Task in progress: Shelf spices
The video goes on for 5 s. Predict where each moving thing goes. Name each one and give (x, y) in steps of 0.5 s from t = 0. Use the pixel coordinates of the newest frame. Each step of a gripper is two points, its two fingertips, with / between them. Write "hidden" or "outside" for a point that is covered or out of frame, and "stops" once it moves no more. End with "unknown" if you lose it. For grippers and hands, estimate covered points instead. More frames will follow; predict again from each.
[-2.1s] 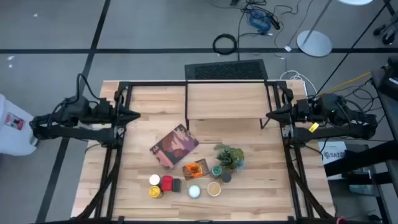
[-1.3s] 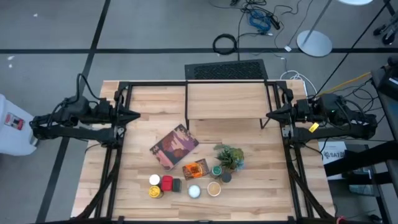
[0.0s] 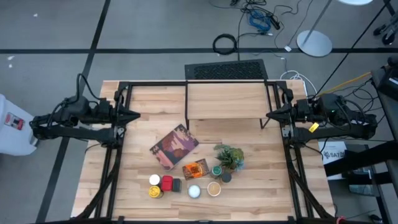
robot's left gripper: (143, 115)/(143, 116) (143, 115)/(143, 117) (143, 115)/(143, 117) (143, 115)/(143, 116) (144, 113)/(144, 115) (169, 118)/(169, 121) (195, 114)/(196, 126) (176, 99)/(176, 115) (141, 87)/(143, 105) (154, 104)/(155, 116) (169, 130)/(169, 140)

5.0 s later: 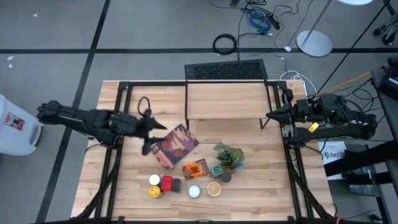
robot's left gripper: (169, 130)/(169, 140) (188, 140)/(186, 151) (179, 131)/(177, 144) (162, 114)/(162, 130) (150, 94)/(154, 107) (146, 103)/(150, 115) (155, 127)/(156, 138) (158, 131)/(159, 142) (160, 134)/(161, 145) (163, 135)/(164, 146) (164, 135)/(165, 146)
robot's right gripper: (265, 115)/(265, 115) (265, 115)/(265, 115) (265, 115)/(265, 115) (265, 115)/(265, 115) (268, 109)/(268, 109) (271, 103)/(271, 103) (250, 119)/(250, 119) (244, 133)/(244, 133) (251, 146)/(251, 142) (245, 175)/(242, 166) (236, 183)/(232, 171)

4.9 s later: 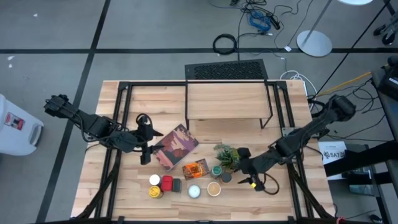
orange spice jar with black cap: (226, 176) (224, 178) (223, 178) (223, 178) (223, 179) (227, 167) (235, 135) (247, 97) (254, 87) (256, 88) (257, 89)
robot's left gripper: (164, 135)/(165, 146) (165, 136)/(166, 146) (167, 137)/(168, 148) (168, 138)/(169, 149) (168, 138)/(169, 149) (168, 138)/(169, 149) (169, 138)/(170, 149) (170, 138)/(171, 149) stops
robot's right gripper: (238, 183)/(234, 173) (230, 186)/(226, 172) (224, 187)/(221, 172) (221, 183)/(220, 175) (222, 186)/(219, 177) (225, 175)/(224, 166) (232, 131)/(234, 122) (243, 96)/(248, 88) (246, 82)/(252, 76) (248, 83)/(253, 79) (252, 84)/(258, 79)

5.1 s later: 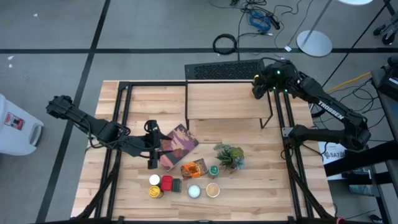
robot's left gripper: (173, 139)/(174, 151) (173, 139)/(174, 151) (173, 141)/(173, 153) (168, 148)/(168, 160) (162, 157)/(161, 168) (156, 168)/(155, 179) (153, 178)/(151, 189) (153, 175)/(152, 186) (155, 174)/(154, 185) (159, 171)/(158, 182) (162, 170)/(161, 181)
robot's right gripper: (252, 84)/(259, 79) (254, 84)/(261, 78) (257, 86)/(264, 79) (262, 93)/(266, 85) (259, 100)/(263, 91) (255, 109)/(257, 99) (250, 115)/(251, 105) (247, 118)/(248, 108) stops

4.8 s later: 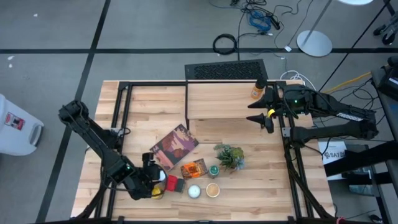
spice shaker with white cap: (161, 176) (162, 175) (163, 175) (164, 174) (167, 171) (177, 166) (190, 159) (195, 156) stops
robot's left gripper: (161, 170)/(161, 181) (163, 169)/(162, 180) (163, 169)/(163, 178) (165, 170)/(164, 179) (167, 165)/(167, 174) (174, 157)/(174, 166) (181, 149)/(181, 153) (192, 141)/(193, 150) (193, 147)/(195, 158) stops

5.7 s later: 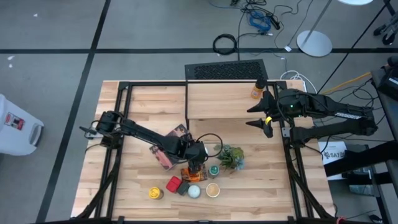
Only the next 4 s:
spice shaker with white cap: (198, 154) (199, 154) (199, 154) (200, 154) (200, 153) (200, 153) (199, 141) (201, 126) (208, 112)
robot's left gripper: (195, 149)/(197, 159) (200, 153)/(200, 154) (200, 150)/(202, 158) (198, 146)/(201, 160) (198, 149)/(200, 159) (198, 150)/(199, 158) (197, 136)/(199, 144) (199, 119)/(202, 128) (206, 106)/(209, 115)

